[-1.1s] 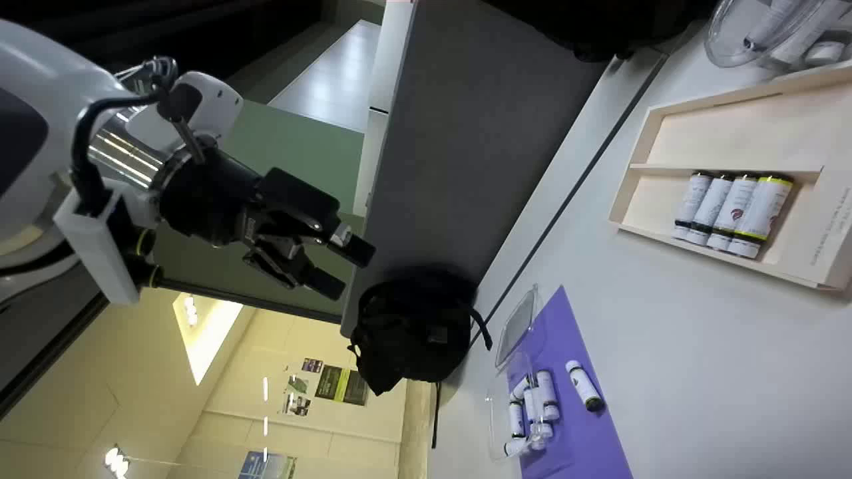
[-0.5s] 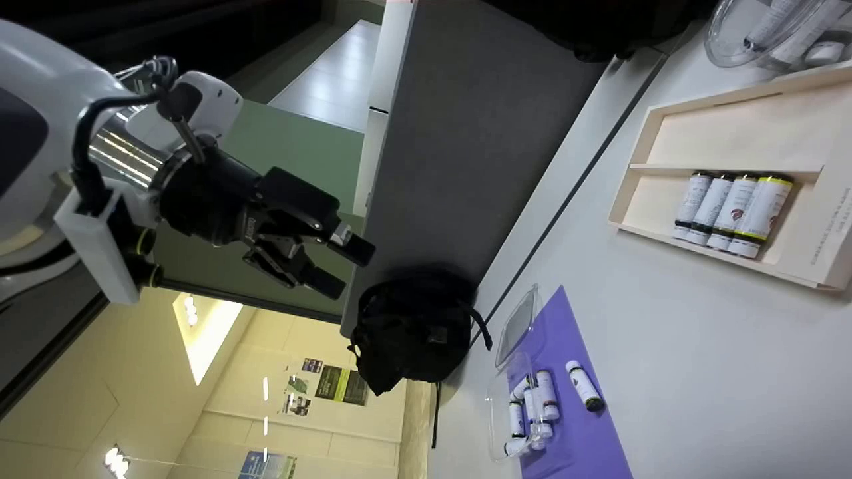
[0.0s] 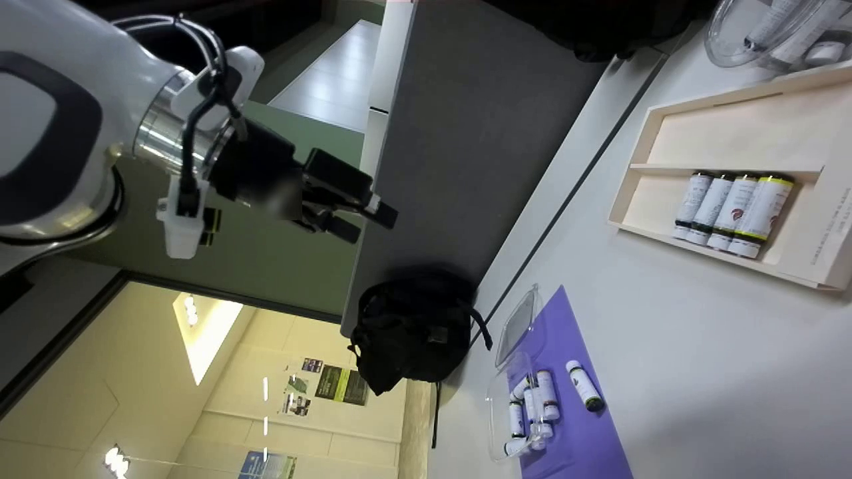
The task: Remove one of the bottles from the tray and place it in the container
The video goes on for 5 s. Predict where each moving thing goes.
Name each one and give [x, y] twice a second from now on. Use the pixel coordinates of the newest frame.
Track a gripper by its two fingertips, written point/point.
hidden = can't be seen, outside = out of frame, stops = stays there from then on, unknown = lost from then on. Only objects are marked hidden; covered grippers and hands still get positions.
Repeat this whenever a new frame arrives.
black robot gripper: [393, 220]/[357, 237] [485, 127]/[437, 138] [545, 92]/[489, 101] [581, 104]/[524, 107] [628, 130]/[573, 128] [681, 177]/[633, 168] [710, 195]/[665, 186] [701, 200]/[662, 191] [704, 211]/[668, 202] [696, 210]/[675, 205] [689, 202]/[670, 197]

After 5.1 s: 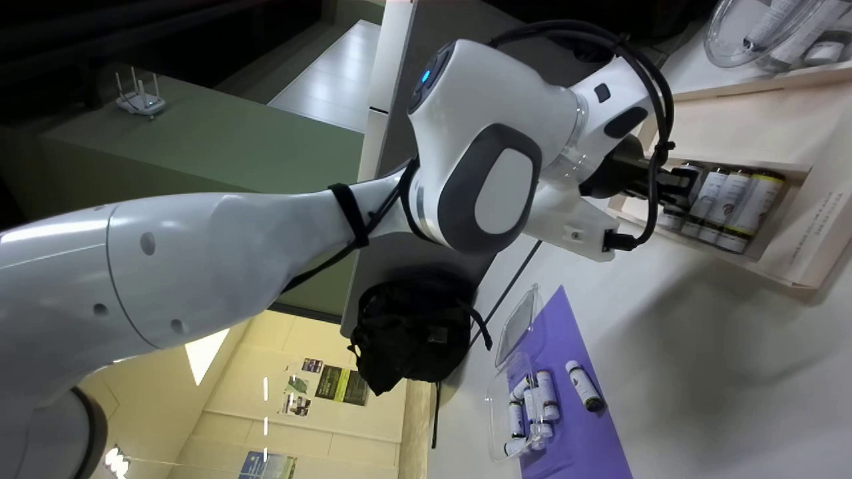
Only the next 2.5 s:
white bottle with dark end: [679, 197] [608, 167] [521, 225] [473, 329] [471, 367] [508, 380]
black robot gripper: [688, 201]/[670, 196] [618, 172]/[600, 168] [530, 227]/[514, 227] [483, 326]/[468, 330] [479, 367]/[465, 370] [514, 375]/[501, 379]

